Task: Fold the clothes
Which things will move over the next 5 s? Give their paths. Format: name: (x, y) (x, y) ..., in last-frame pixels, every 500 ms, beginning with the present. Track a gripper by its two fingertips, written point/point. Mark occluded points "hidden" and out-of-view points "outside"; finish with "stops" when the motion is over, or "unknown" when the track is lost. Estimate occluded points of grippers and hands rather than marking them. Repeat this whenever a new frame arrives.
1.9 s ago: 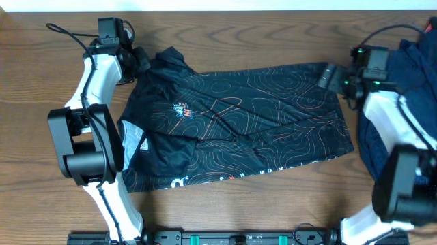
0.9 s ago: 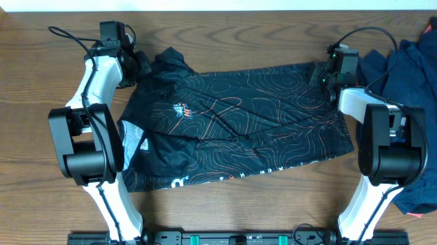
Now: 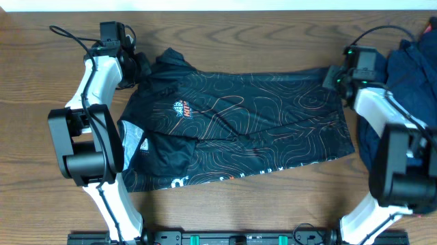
black patterned jersey: (229, 124) (231, 135) (233, 145) (234, 146) (234, 146) (234, 146) (234, 146) (234, 146) (235, 147) (228, 149) (214, 152)
robot's left gripper: (144, 74)/(145, 74) (140, 95)/(140, 95) (139, 131)/(140, 131) (138, 156)/(138, 155) (131, 174)/(142, 170) (136, 163)/(148, 158) (148, 156)/(160, 152) (148, 156)/(160, 152) (141, 155)/(152, 150) (139, 152)/(150, 147) (139, 151)/(150, 146)
robot's right gripper: (337, 74)/(337, 74) (350, 98)/(350, 98) (354, 119)/(354, 119) (354, 126)/(354, 126) (356, 139)/(362, 141) (352, 136)/(367, 141) (335, 133)/(363, 138) (333, 132)/(348, 134) (343, 137)/(343, 137) (323, 124)/(323, 124) (278, 134)/(278, 134)

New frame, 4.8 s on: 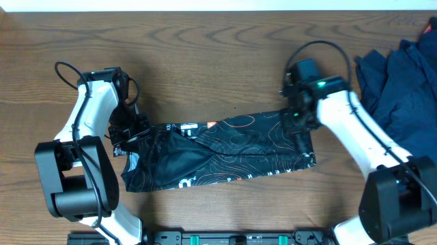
black patterned jersey: (216, 152) (212, 153) (210, 153) (210, 153) (210, 153) (210, 153) (210, 153) (210, 152) (204, 151) (198, 150) (194, 149)
robot's left gripper: (139, 151)/(150, 146) (139, 151)/(150, 146) (139, 151)/(150, 146) (139, 151)/(151, 146) (139, 151)/(151, 146) (139, 151)/(151, 146) (127, 153)/(153, 142) (136, 169)/(155, 162) (144, 163)/(145, 162) (115, 164)/(145, 150) (114, 159)/(143, 146)
robot's right gripper: (291, 128)/(291, 128) (264, 138)/(264, 138) (240, 139)/(254, 134) (254, 136)/(268, 133) (244, 137)/(257, 134) (219, 136)/(233, 131) (266, 130)/(289, 125) (272, 128)/(296, 123) stops

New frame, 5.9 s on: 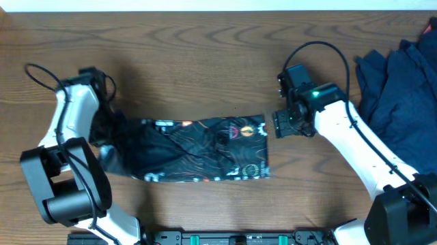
black patterned jersey: (187, 148) (194, 148) (201, 148) (209, 149) (221, 150) (223, 150) (223, 150) (223, 150) (225, 150) (229, 148) (231, 148)
robot's left gripper: (115, 143)/(116, 142) (123, 134)/(124, 134) (194, 130)/(195, 130) (218, 133)/(218, 133) (234, 134)/(235, 134) (242, 135)/(260, 143) (142, 104)/(166, 98) (152, 152)/(173, 143) (167, 165)/(187, 158) (169, 156)/(190, 152) (169, 156)/(189, 152)
robot's right gripper: (282, 128)/(306, 125) (306, 125)/(331, 126) (308, 126)/(334, 127) (309, 127)/(334, 128) (308, 127)/(334, 128) (307, 128)/(333, 129) (262, 137)/(283, 129) (231, 153)/(244, 140) (241, 140)/(241, 140) (270, 121)/(274, 119) (252, 133)/(263, 130)

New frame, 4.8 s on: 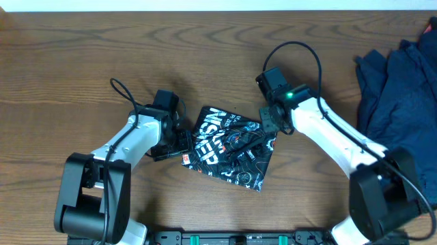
black patterned jersey: (231, 148) (231, 148) (231, 148) (231, 148) (234, 149) (235, 150) (234, 150) (237, 150) (240, 151) (218, 135) (163, 95)
robot's left gripper: (169, 156)/(189, 152) (169, 156)/(189, 152) (169, 156)/(189, 152) (169, 156)/(189, 152) (167, 157)/(188, 153) (165, 154)/(186, 151) (180, 123)/(203, 122) (190, 125)/(214, 126) (199, 125)/(221, 127) (222, 129)/(224, 130) (138, 83)/(139, 83)
robot's right gripper: (269, 124)/(279, 122) (232, 159)/(243, 153) (228, 162)/(239, 156) (241, 166)/(241, 166) (272, 173)/(272, 173) (286, 174)/(293, 173) (252, 150)/(260, 149) (263, 163)/(271, 162) (263, 161)/(273, 161) (266, 161)/(276, 160) (287, 134)/(305, 136)

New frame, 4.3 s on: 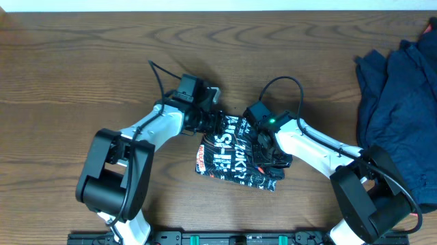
black patterned jersey: (240, 151) (185, 111) (138, 89) (105, 94) (73, 99) (59, 101) stops
robot's left gripper: (214, 126)/(228, 128) (190, 108)/(191, 107) (56, 95)/(56, 94) (42, 124)/(56, 97) (13, 129)/(30, 97) (114, 87)/(148, 77) (131, 115)/(168, 112) (119, 141)/(159, 140) (120, 145)/(159, 144) stops
robot's right gripper: (263, 161)/(273, 161) (278, 148)/(291, 149) (300, 132)/(318, 135) (302, 134)/(321, 137) (316, 120)/(340, 127) (306, 99)/(340, 100) (316, 99)/(354, 100) (334, 147)/(375, 152) (332, 168)/(372, 173) (338, 157)/(381, 160) (324, 134)/(364, 133)

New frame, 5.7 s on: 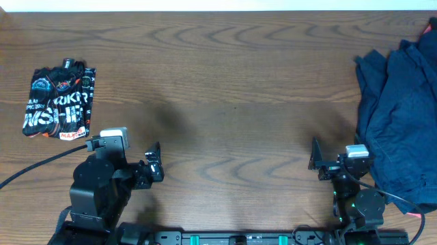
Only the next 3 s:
robot's left gripper: (120, 146)/(159, 144) (120, 150)/(159, 149) (120, 150)/(155, 146) (125, 139)/(159, 137) stops

